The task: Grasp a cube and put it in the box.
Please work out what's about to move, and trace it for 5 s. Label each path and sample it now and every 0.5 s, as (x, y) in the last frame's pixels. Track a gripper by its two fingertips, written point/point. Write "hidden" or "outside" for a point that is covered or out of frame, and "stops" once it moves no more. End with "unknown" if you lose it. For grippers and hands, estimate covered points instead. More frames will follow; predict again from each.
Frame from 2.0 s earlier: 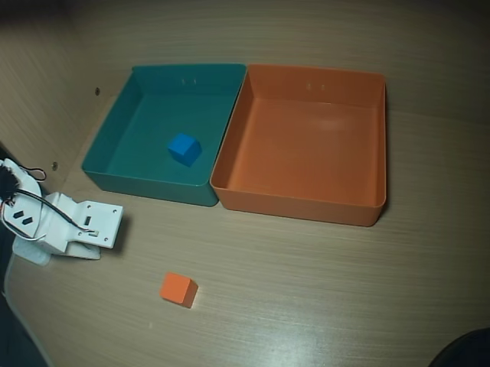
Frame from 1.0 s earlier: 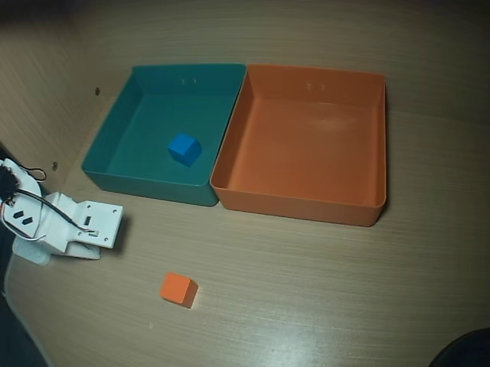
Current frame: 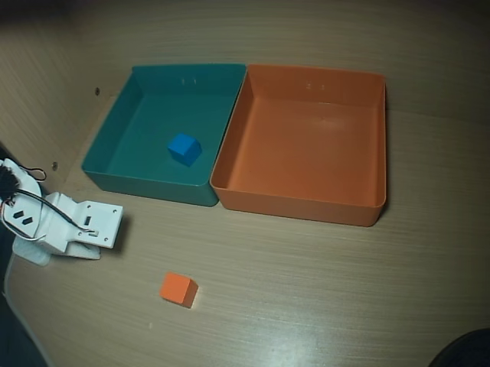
gripper: (100, 260)/(100, 260) (100, 260)/(100, 260) (100, 260)/(100, 260) (100, 261)/(100, 260) (97, 258)/(97, 257) (84, 243)/(84, 242) (93, 242)/(94, 241) (143, 274)/(143, 274) (172, 293)/(172, 292) (170, 302)/(184, 266) (168, 299)/(192, 237)

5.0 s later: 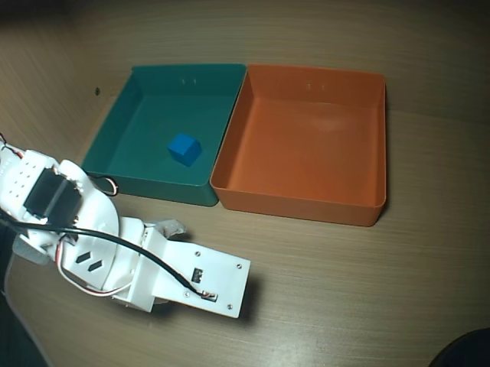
gripper: (168, 299)/(192, 237) (170, 306)/(192, 249) (181, 311)/(202, 254) (187, 314)/(208, 256) (184, 313)/(205, 256) (187, 315)/(201, 275) (187, 314)/(196, 290) (186, 259)/(195, 230) (231, 184)/(233, 157) (274, 167)/(272, 146) (270, 168)/(267, 147)

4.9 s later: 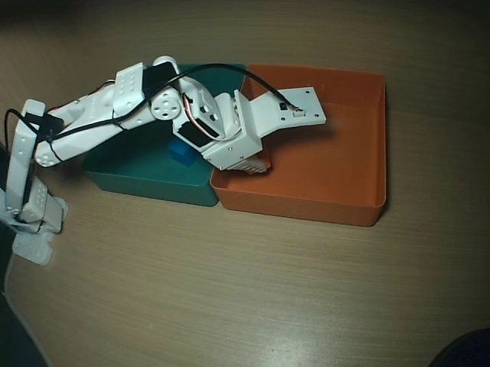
gripper: (270, 168)/(267, 147) (266, 167)/(263, 114) (270, 165)/(268, 129) (271, 150)/(271, 150) (251, 170)/(251, 170) (130, 248)/(130, 248) (97, 259)/(97, 259) (102, 265)/(102, 265) (100, 264)/(100, 264) (96, 263)/(96, 263) (96, 263)/(96, 263)

